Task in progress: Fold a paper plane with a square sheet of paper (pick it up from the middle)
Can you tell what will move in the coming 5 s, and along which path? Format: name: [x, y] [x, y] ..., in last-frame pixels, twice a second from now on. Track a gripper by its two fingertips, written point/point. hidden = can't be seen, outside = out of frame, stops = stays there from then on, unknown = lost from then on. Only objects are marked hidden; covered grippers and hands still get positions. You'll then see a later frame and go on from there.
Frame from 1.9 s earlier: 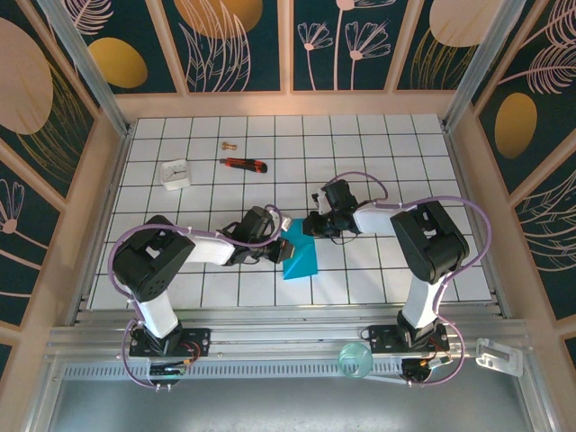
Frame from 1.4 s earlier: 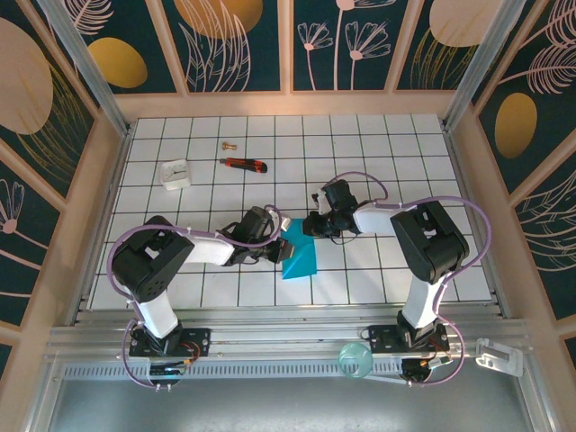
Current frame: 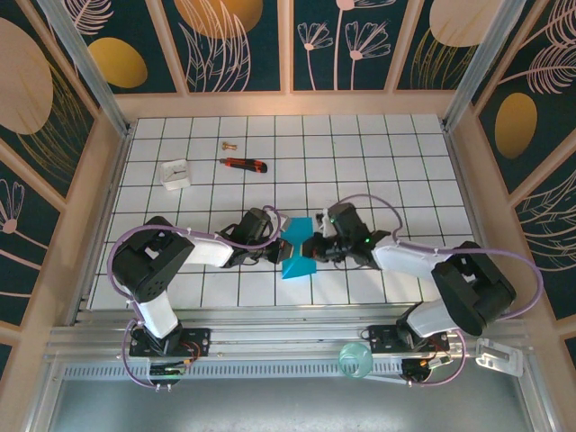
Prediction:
robot's right gripper: [302, 252]/[302, 252] [284, 267]/[284, 267] [284, 271]/[284, 271] [285, 274]/[285, 274] [285, 274]/[285, 274] [283, 277]/[283, 277] [284, 282]/[284, 282] [301, 250]/[301, 250] [299, 252]/[299, 252] [306, 254]/[306, 254] [300, 247]/[300, 247]

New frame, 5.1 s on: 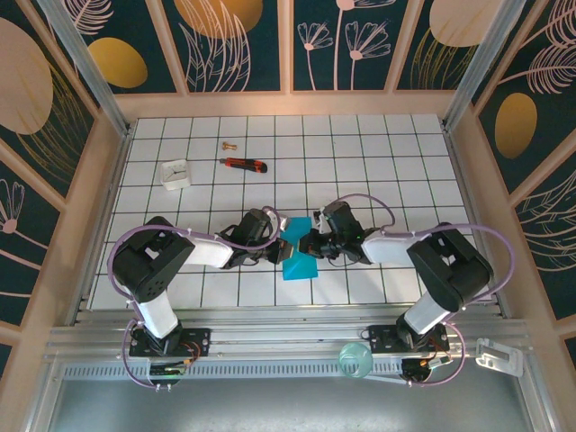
robot's left gripper: [290, 250]/[290, 250] [290, 250]/[290, 250] [283, 246]/[291, 248] [296, 257]/[296, 257] [295, 267]/[296, 267] [292, 269]/[293, 269] [291, 273]/[291, 273] [284, 281]/[284, 281] [296, 268]/[297, 268] [290, 274]/[290, 274] [288, 275]/[289, 275]

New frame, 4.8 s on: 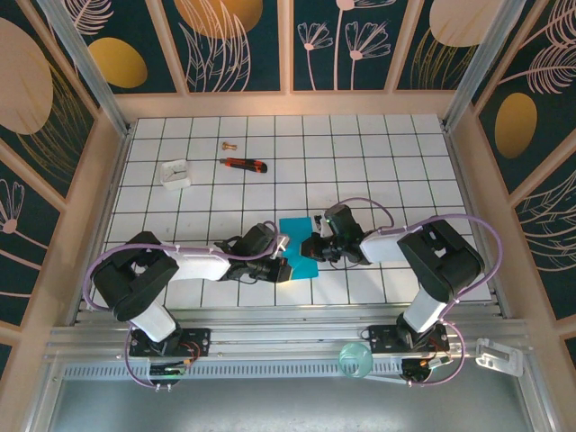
robot's right gripper: [302, 253]/[302, 253] [301, 248]/[303, 249] [293, 266]/[293, 266] [293, 267]/[293, 267] [301, 257]/[301, 257] [307, 249]/[307, 249] [319, 231]/[319, 231] [302, 254]/[302, 254] [294, 267]/[294, 267] [307, 256]/[307, 256] [323, 235]/[323, 235]

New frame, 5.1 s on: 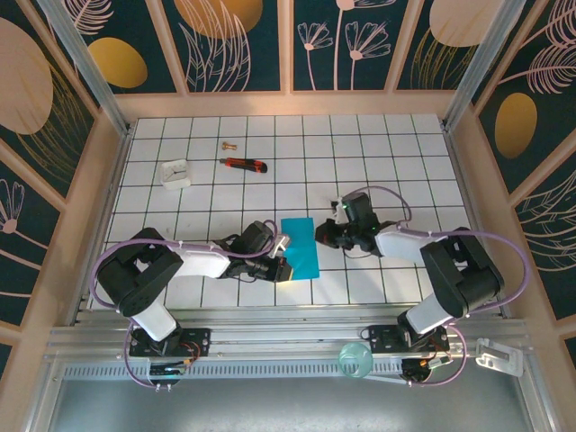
blue sheet of paper: [300, 248] [300, 247] [301, 247] [301, 247] [301, 247] [301, 247] [301, 243] [301, 232] [319, 212] [322, 210] [308, 226]
robot's left gripper: [289, 277]/[290, 277] [285, 273]/[292, 274] [290, 254]/[291, 254] [288, 251]/[289, 251] [289, 251]/[289, 251] [289, 251]/[289, 251] [284, 249]/[292, 249] [292, 243]/[304, 253] [275, 233]/[294, 246] [241, 214]/[258, 210] [249, 224]/[264, 217]
robot's right gripper: [315, 237]/[315, 237] [305, 251]/[305, 251] [309, 244]/[309, 244] [319, 269]/[324, 271] [315, 271]/[321, 274] [313, 269]/[318, 272] [314, 266]/[314, 266] [305, 242]/[305, 242] [315, 229]/[315, 229] [316, 237]/[316, 237] [296, 265]/[296, 265]

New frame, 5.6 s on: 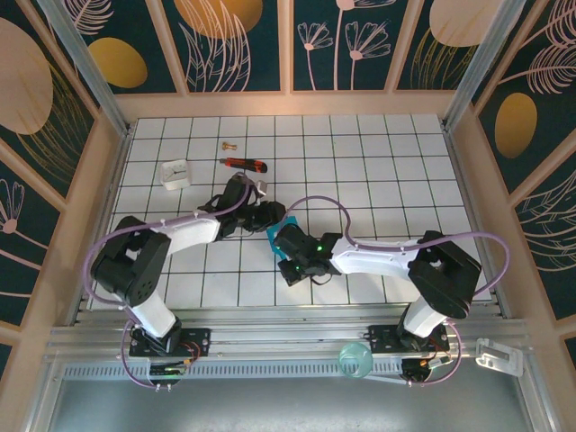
robot's left gripper: [279, 219]/[286, 215] [281, 227]/[289, 224] [286, 226]/[294, 224] [287, 225]/[296, 223] [292, 221]/[304, 219] [287, 213]/[300, 211] [285, 225]/[292, 224] stops
robot's right gripper: [288, 272]/[290, 271] [286, 273]/[289, 271] [283, 268]/[288, 265] [288, 266]/[289, 265] [287, 263]/[287, 263] [287, 265]/[287, 265] [288, 261]/[288, 261] [291, 255]/[291, 255] [300, 251]/[300, 251] [302, 247]/[302, 247] [304, 248]/[304, 248]

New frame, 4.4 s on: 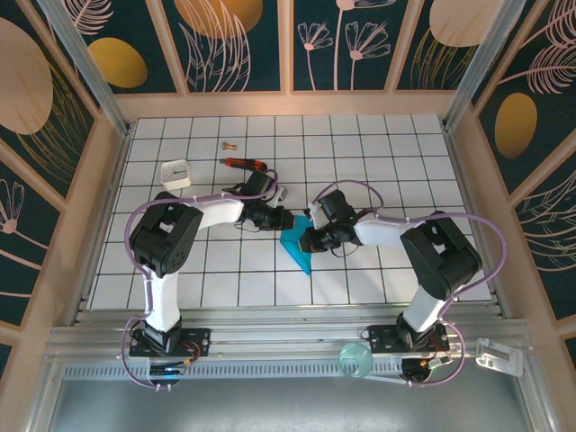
robot's left gripper: [284, 226]/[291, 226] [284, 226]/[291, 226] [284, 226]/[291, 226] [284, 226]/[292, 226] [284, 226]/[292, 226] [284, 226]/[292, 226] [284, 226]/[292, 226] [284, 225]/[295, 224] [278, 213]/[287, 212] [304, 253]/[304, 253] [309, 261]/[309, 261]

